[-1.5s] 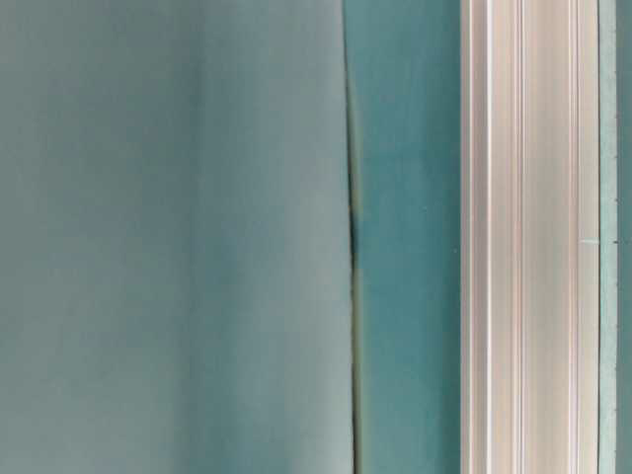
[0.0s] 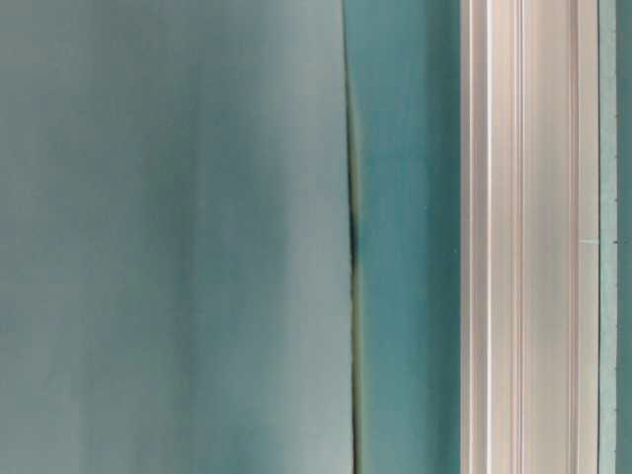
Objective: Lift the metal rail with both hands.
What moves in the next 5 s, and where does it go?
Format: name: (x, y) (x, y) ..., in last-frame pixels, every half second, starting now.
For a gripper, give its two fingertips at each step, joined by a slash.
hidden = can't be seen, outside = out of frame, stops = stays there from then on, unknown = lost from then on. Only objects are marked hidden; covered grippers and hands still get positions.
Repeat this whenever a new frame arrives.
aluminium rail: (530, 240) (530, 240) (530, 240) (530, 240) (530, 240) (530, 240) (530, 240) (530, 240) (529, 240) (510, 235) (407, 239)
right gripper: outside outside outside (348, 1)/(371, 0) (416, 3)/(449, 0) (480, 6)/(522, 0) (521, 12)/(564, 0) (534, 13)/(572, 0) (537, 6)/(569, 0) (519, 1)/(549, 0) (424, 0)/(453, 0)
left gripper: outside outside outside outside outside (484, 469)/(523, 472) (530, 463)/(569, 472) (539, 467)/(572, 472) (542, 472)/(571, 472) (520, 468)/(549, 472) (416, 472)/(442, 472)

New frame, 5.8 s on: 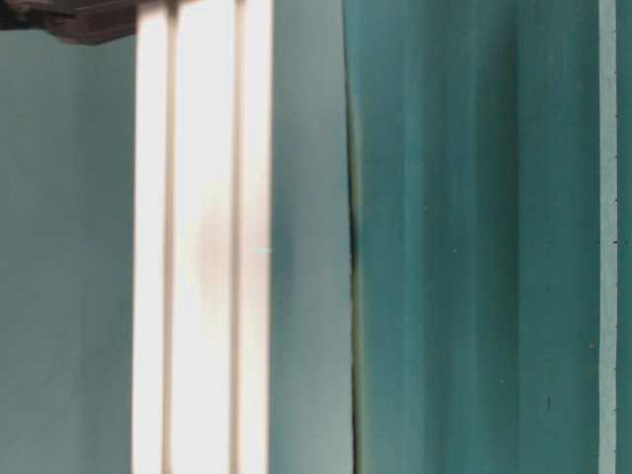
aluminium rail: (202, 248) (70, 251) (8, 248) hidden hidden hidden (99, 249) (298, 251) (394, 252) (452, 247) (509, 247)
right gripper: (222, 0)/(242, 0) outside outside outside outside outside outside (306, 22)/(326, 4) (406, 29)/(429, 10) (457, 30)/(482, 10) (519, 27)/(548, 7)
left gripper: outside outside outside outside outside outside outside (326, 472)/(347, 472) (422, 469)/(446, 472) (485, 463)/(512, 472) (524, 467)/(554, 472)

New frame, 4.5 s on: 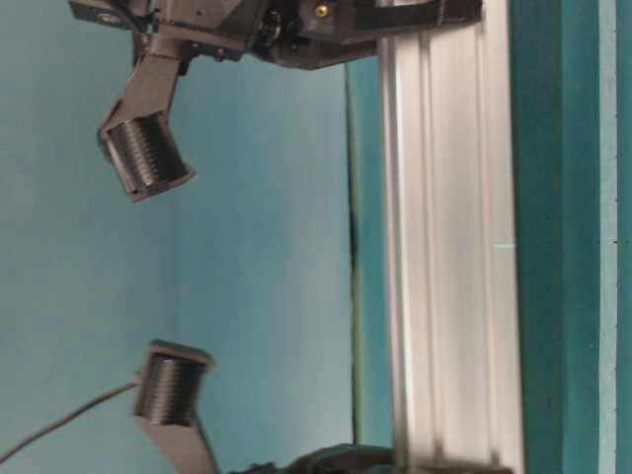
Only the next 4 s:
aluminium rail: (451, 247) (509, 247) (527, 242) stops
right gripper: (456, 30)/(481, 10) (519, 28)/(548, 7) (541, 23)/(570, 3) (543, 24)/(574, 4) (545, 24)/(576, 4) (542, 27)/(592, 1) (521, 30)/(582, 1) (343, 46)/(380, 14) (178, 26)/(188, 24)
left gripper: (484, 463)/(512, 472) (524, 467)/(554, 472) (551, 464)/(583, 472) (551, 464)/(583, 472) (553, 464)/(585, 472) (553, 464)/(586, 472) (515, 464)/(559, 472) (317, 472)/(346, 472) outside

